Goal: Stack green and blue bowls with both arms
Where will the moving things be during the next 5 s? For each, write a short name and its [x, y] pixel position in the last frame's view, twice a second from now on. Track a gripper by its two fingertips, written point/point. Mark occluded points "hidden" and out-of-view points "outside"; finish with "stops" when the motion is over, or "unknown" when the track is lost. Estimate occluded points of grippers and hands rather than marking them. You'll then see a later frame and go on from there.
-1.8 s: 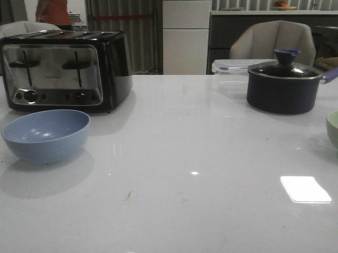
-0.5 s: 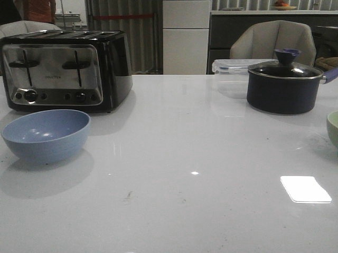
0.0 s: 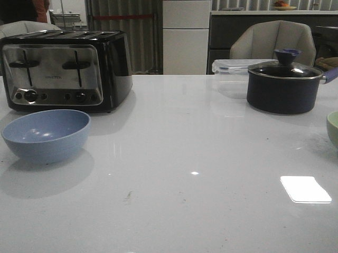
green bowl: [337, 134] [337, 134] [337, 134] [337, 134] [337, 134] [337, 134] [337, 134] [337, 133] [337, 122] [290, 92] [211, 125]
robot's right gripper: outside outside outside outside outside outside outside outside outside outside [225, 115]/[235, 114]

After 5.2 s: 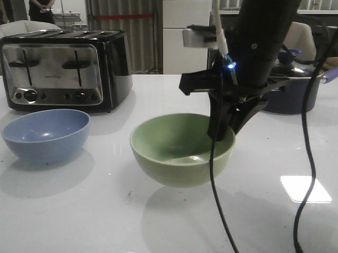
green bowl: [182, 150] [183, 166] stops
blue bowl: [46, 136] [46, 136] [46, 136] [46, 136] [46, 136] [46, 136] [46, 136] [46, 136] [49, 132] [57, 68] [136, 98]
robot's left gripper: outside outside outside outside outside outside outside [3, 146]/[32, 148] [15, 141]/[23, 141] [28, 68]/[35, 67] [112, 81]/[118, 81]
robot's right gripper: [215, 140]/[225, 138] [214, 157]/[225, 155] [207, 156]/[229, 152] [239, 47]/[264, 46] outside outside stops

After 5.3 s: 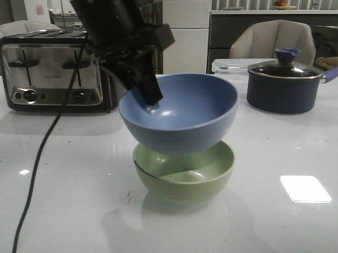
blue bowl: [178, 114] [182, 147] [183, 152] stops
robot's left gripper: [150, 111]/[156, 112] [156, 135]/[162, 137] [150, 138]/[170, 144] [117, 52]/[141, 53] outside outside outside outside outside outside outside

